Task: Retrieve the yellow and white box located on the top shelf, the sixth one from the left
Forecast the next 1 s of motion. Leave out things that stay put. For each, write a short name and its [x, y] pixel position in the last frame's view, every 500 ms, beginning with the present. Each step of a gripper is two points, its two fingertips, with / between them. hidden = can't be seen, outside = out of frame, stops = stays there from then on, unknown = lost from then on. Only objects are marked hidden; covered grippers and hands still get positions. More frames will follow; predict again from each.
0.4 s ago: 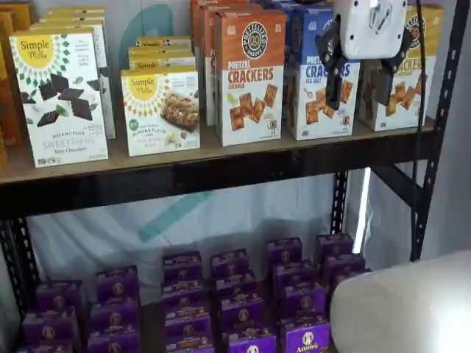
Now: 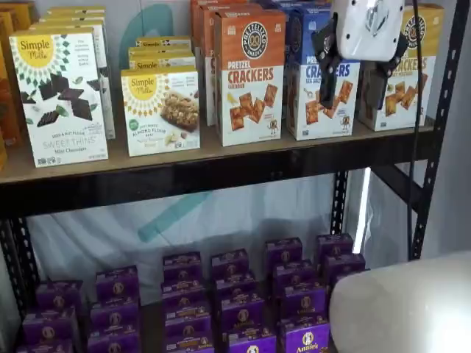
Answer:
robot gripper: [326, 107]/[376, 109] [330, 107]/[379, 101] [352, 90]/[396, 80]

